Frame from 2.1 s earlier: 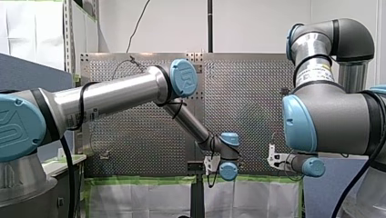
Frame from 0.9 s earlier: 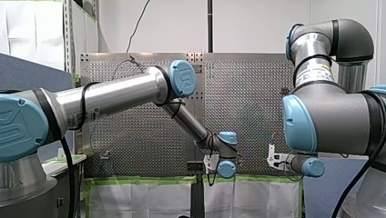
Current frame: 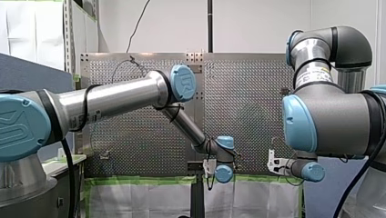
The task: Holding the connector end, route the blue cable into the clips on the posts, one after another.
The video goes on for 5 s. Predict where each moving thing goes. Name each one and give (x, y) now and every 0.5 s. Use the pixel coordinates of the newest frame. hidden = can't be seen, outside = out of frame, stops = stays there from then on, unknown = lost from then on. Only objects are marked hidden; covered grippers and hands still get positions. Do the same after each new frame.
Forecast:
robot's left gripper: (232, 160) (230, 157) (230, 157) (226, 155) (226, 153) (232, 158) (227, 154) (228, 152) (228, 157) (235, 161) (236, 161)
robot's right gripper: (275, 165) (274, 162) (272, 159) (271, 156) (271, 152) stops

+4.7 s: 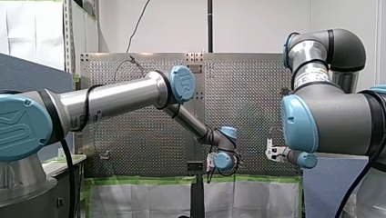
robot's left gripper: (237, 162) (235, 164) (239, 159) (239, 158) (239, 158) (240, 147) (243, 131) (238, 119) (231, 112) (215, 101) (200, 92)

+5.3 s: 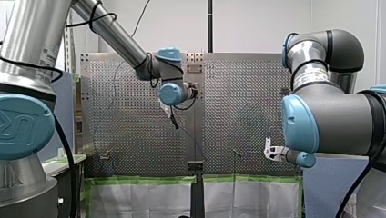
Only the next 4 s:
robot's left gripper: (194, 89) (186, 95) (180, 121) (168, 139) (165, 143) stops
robot's right gripper: (269, 151) (270, 151) (273, 144) (270, 132) stops

